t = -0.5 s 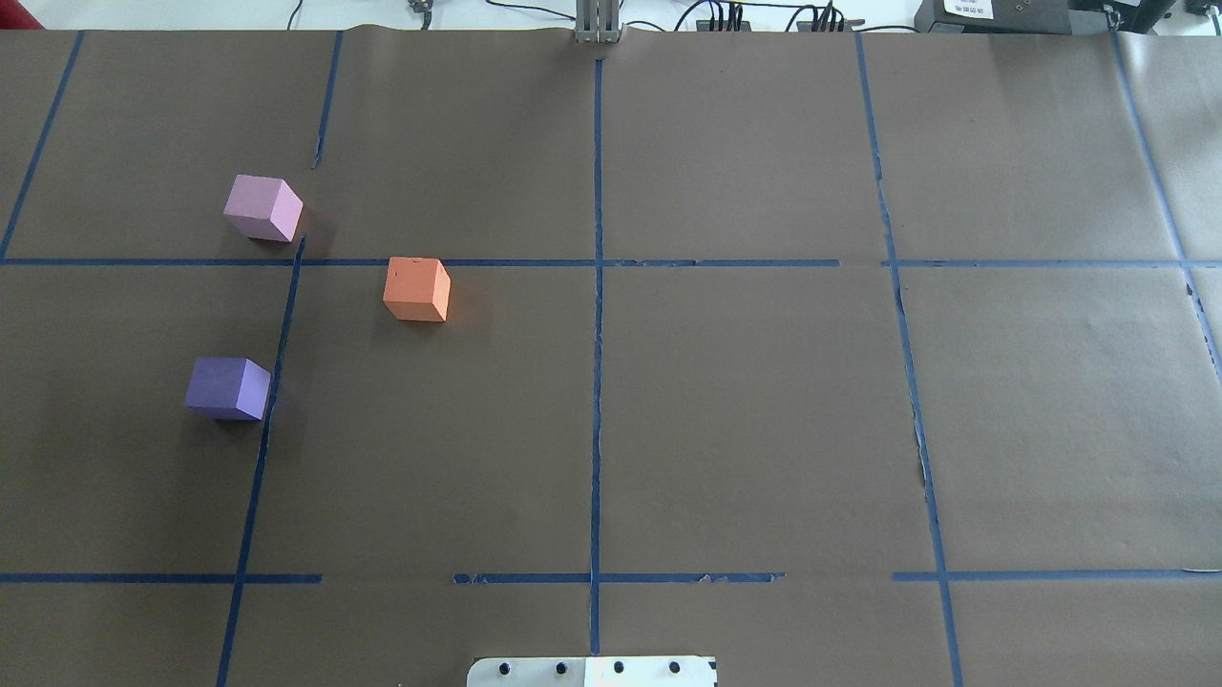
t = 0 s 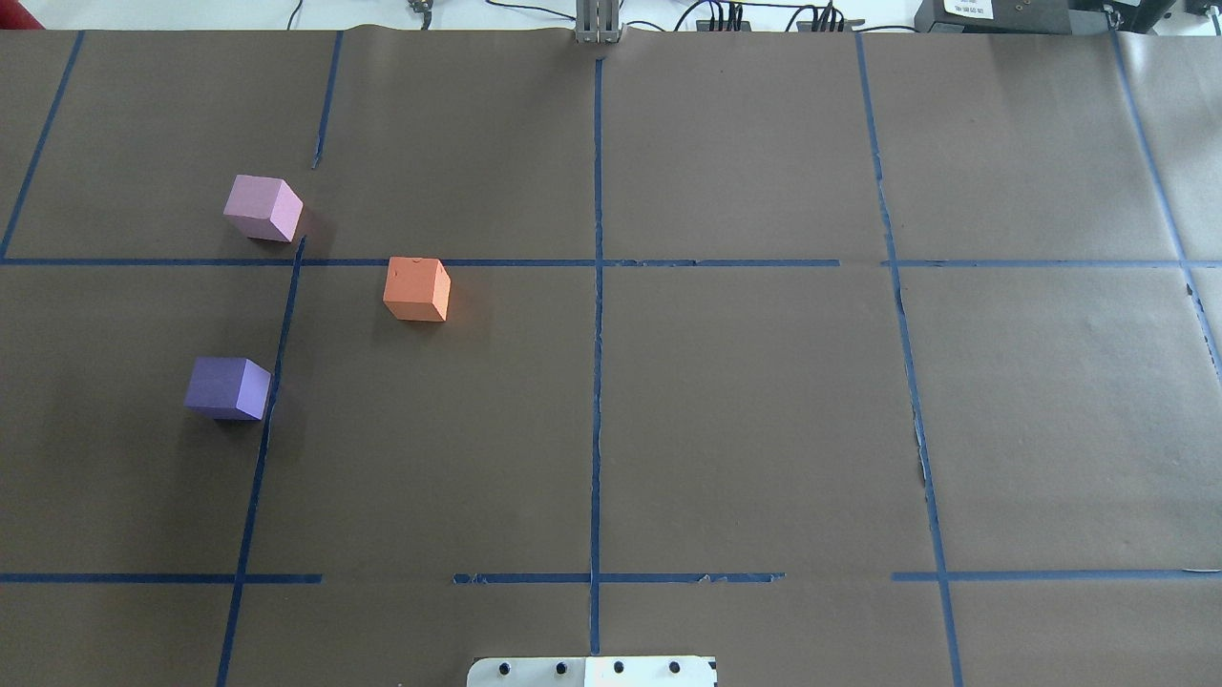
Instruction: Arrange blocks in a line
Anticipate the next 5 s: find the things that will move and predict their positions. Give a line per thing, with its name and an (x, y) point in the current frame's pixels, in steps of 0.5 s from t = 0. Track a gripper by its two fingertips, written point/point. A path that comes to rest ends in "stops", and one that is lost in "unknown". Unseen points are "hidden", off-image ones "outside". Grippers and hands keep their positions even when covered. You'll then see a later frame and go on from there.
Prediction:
orange cube: (416, 288) (416, 288) (416, 288) (416, 288) (416, 288) (415, 288) (376, 270) (296, 265) (235, 291) stops
robot's left gripper: outside outside (171, 162)/(237, 176) (361, 234)/(431, 233) (375, 258)/(443, 256) (388, 303)/(453, 304) (381, 284)/(425, 285) (253, 280)/(296, 285) (216, 307)/(259, 313) (200, 303)/(263, 310) (39, 184)/(116, 201)

